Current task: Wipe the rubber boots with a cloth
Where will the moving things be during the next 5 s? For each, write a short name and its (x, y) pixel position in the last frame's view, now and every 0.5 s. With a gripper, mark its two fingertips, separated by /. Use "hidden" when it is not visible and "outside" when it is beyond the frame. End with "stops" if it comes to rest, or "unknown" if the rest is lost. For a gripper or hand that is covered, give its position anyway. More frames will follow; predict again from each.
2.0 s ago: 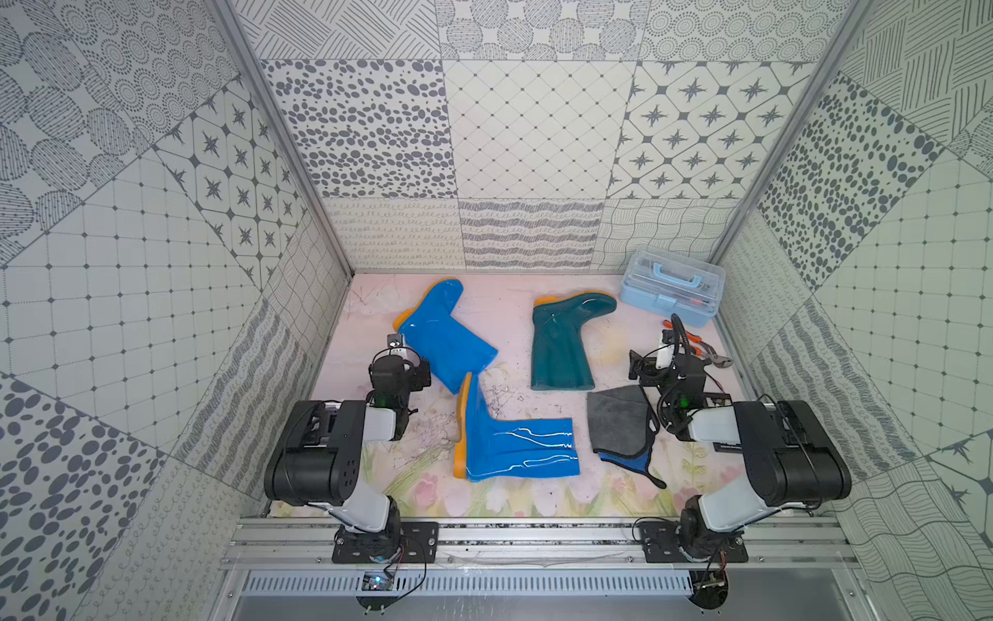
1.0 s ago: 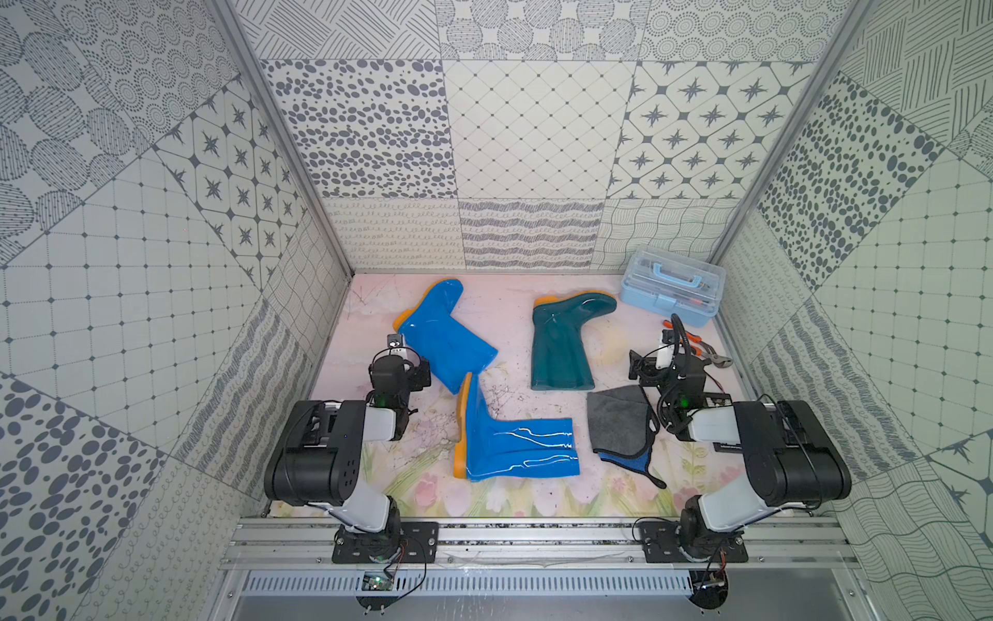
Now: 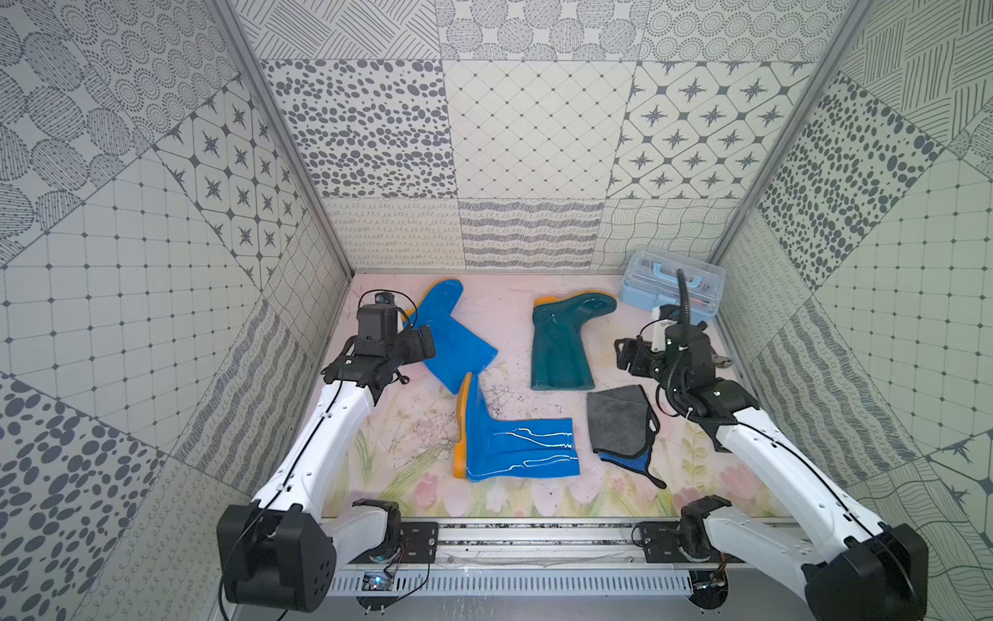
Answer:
blue rubber boot with orange sole: (509, 436) (509, 436) (537, 430) (548, 408) (548, 408) (540, 419) (534, 425) (534, 425) (532, 425) (545, 432) (552, 438)
grey and blue cloth: (622, 428) (622, 428) (624, 421) (642, 410) (642, 408) (639, 405) (639, 405) (630, 402) (616, 382) (577, 396) (559, 401)
robot's left gripper: (391, 343)/(429, 335) (450, 436)/(470, 430) (490, 442)/(502, 438) (500, 413)/(513, 410) (489, 415)/(509, 413) (489, 428)/(500, 427) (479, 435)/(495, 433) (477, 434)/(495, 433) (461, 427)/(489, 423) (497, 437)/(502, 436) (503, 441)/(512, 441)
robot's right gripper: (616, 343)/(648, 348) (583, 421)/(613, 426) (570, 392)/(585, 397) (599, 370)/(613, 376) (627, 377)/(660, 389) (626, 402)/(654, 412) (613, 393)/(648, 406) (619, 400)/(622, 401) (610, 382)/(613, 383) (571, 399)/(573, 399) (552, 404)/(555, 405)

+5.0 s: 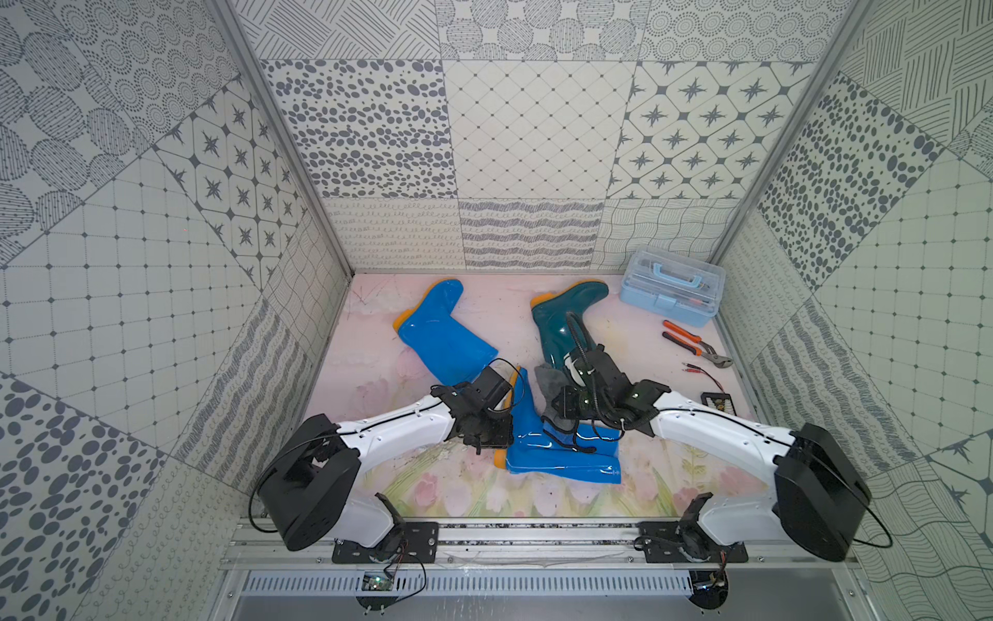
grey and blue cloth: (559, 401) (524, 391) (532, 387) (538, 400) (544, 414) (552, 421) (563, 416) (555, 418) (543, 416) (553, 416) (562, 416)
robot's right gripper: (552, 404)/(555, 405) (514, 393)/(517, 393) (524, 388)/(527, 389) (540, 426)/(543, 427) (565, 433)/(569, 434) (539, 431)/(540, 431) (555, 426)/(560, 427) (541, 427)/(554, 428) (539, 427)/(542, 427) (517, 423)/(520, 423) (581, 426)/(584, 427)

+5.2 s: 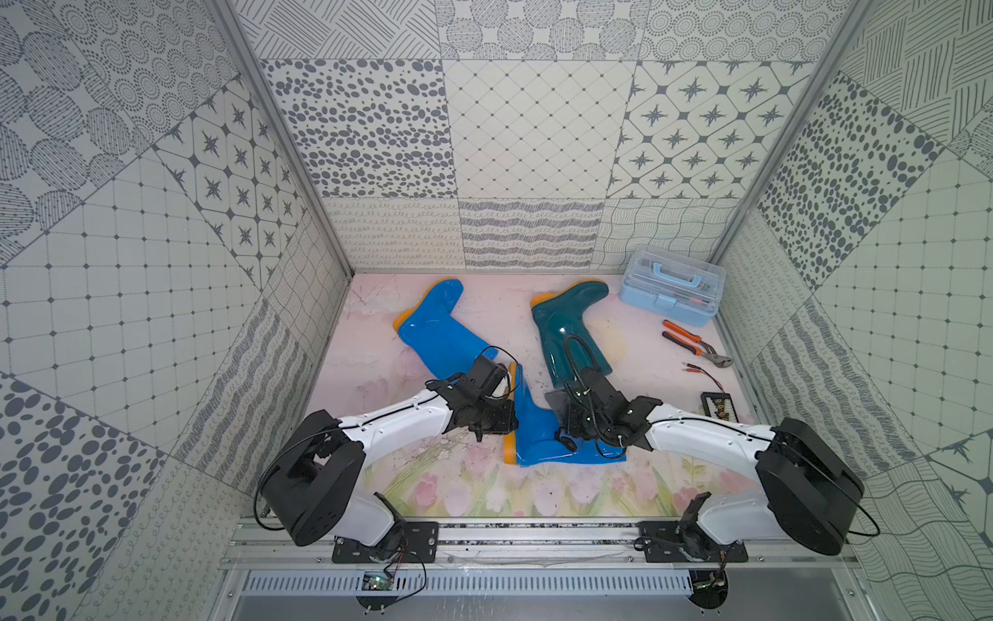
blue rubber boot with orange sole: (557, 428) (559, 425) (560, 425) (560, 426) (560, 427) (559, 430) (544, 442) (532, 447) stops
grey and blue cloth: (566, 416) (545, 415) (538, 414) (540, 414) (541, 413) (554, 416) (569, 424) (548, 428) (519, 430) (547, 427) (556, 418)
robot's left gripper: (513, 429)/(517, 429) (517, 428)/(521, 428) (515, 426)/(519, 426) (514, 426)/(519, 426) (516, 426)/(520, 426) (514, 426)/(519, 426) (495, 433)/(499, 433) (481, 445)/(498, 445) stops
robot's right gripper: (564, 422)/(567, 422) (524, 414)/(527, 414) (549, 409)/(552, 410) (591, 414)/(595, 414) (531, 417)/(534, 418) (552, 421)/(556, 421) (586, 439)/(590, 439) (529, 418)/(532, 418) (508, 441)/(512, 441) (532, 434)/(536, 434) (574, 421)/(578, 421)

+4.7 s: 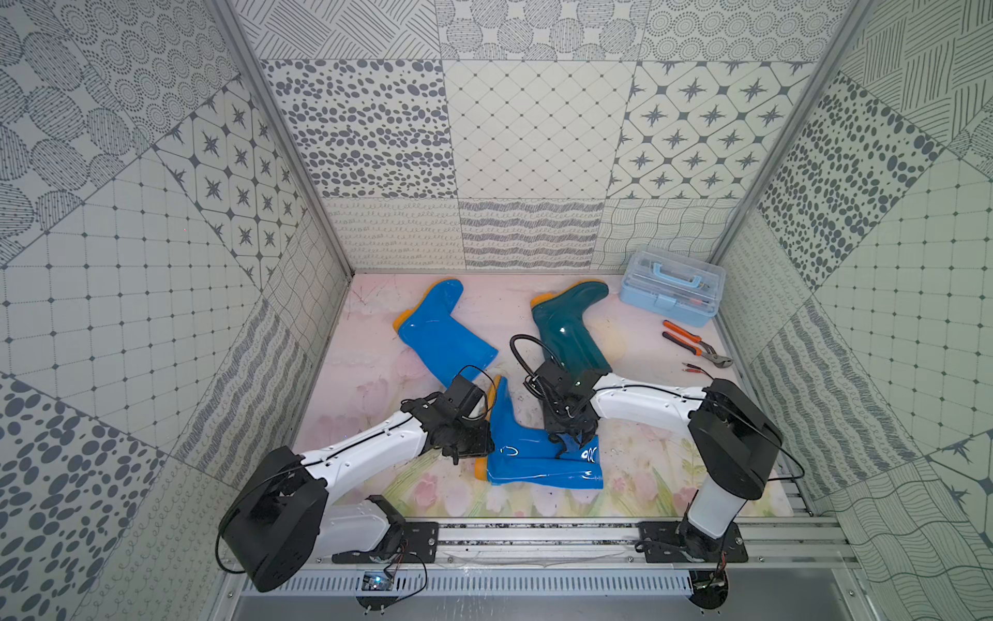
grey and blue cloth: (565, 424) (551, 415) (533, 420) (532, 420) (526, 420) (514, 422) (537, 419) (554, 410) (531, 418) (533, 419) (556, 412)
robot's right gripper: (560, 424)/(563, 424) (547, 415)/(551, 415) (517, 432)/(521, 432) (535, 426)/(539, 426) (515, 428)/(519, 427) (511, 437)/(514, 437) (541, 427)/(544, 426) (559, 409)/(562, 409) (519, 434)/(523, 434) (532, 428)/(536, 427) (557, 422)/(560, 421)

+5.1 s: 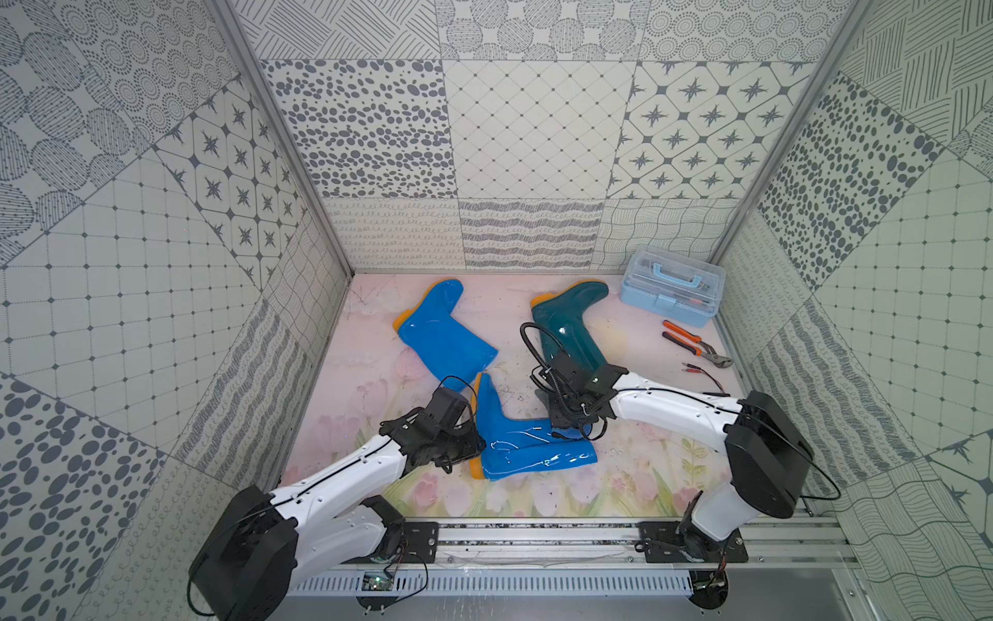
blue rubber boot with orange sole: (526, 438) (527, 437) (527, 436) (522, 434) (513, 432) (519, 429) (523, 423) (531, 413) (531, 407) (535, 416) (539, 420)
grey and blue cloth: (563, 410) (555, 410) (548, 410) (549, 407) (534, 396) (541, 389) (563, 394) (526, 397) (517, 401) (541, 401) (565, 406)
robot's left gripper: (474, 449)/(483, 445) (477, 450)/(486, 446) (476, 446)/(484, 443) (477, 444)/(485, 441) (461, 438)/(470, 438) (473, 428)/(483, 426) (475, 425)/(485, 423) (484, 420)/(493, 418) (486, 419)/(496, 416) (489, 426)/(498, 423) (487, 432)/(497, 430)
robot's right gripper: (557, 416)/(561, 416) (488, 436)/(492, 436) (549, 424)/(553, 425) (558, 410)/(562, 410) (526, 393)/(530, 393) (505, 412)/(508, 412) (546, 416)/(549, 416) (515, 400)/(519, 400) (510, 414)/(513, 414) (539, 413)/(542, 413) (556, 406)/(560, 406)

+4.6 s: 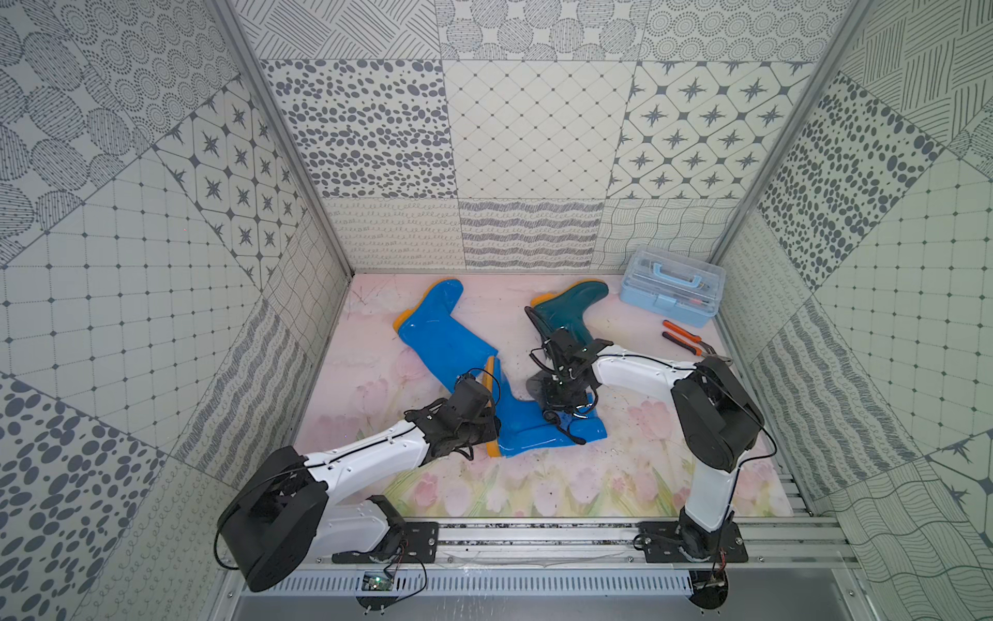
blue rubber boot with orange sole: (537, 418) (539, 421) (541, 424) (543, 425) (543, 428) (541, 432) (541, 433) (539, 430) (537, 438) (537, 431) (538, 429)
grey and blue cloth: (557, 397) (567, 407) (576, 417) (560, 444) (560, 449) (581, 424) (507, 369) (502, 383) (516, 434) (517, 435) (525, 429)
robot's right gripper: (552, 409)/(555, 409) (549, 400)/(553, 400) (528, 429)/(532, 429) (553, 447)/(557, 447) (557, 459)/(560, 460) (568, 413)/(572, 414) (497, 363)/(500, 364) (495, 384)/(499, 385) (507, 451)/(511, 451) (510, 449)/(513, 450) (522, 429)/(526, 430)

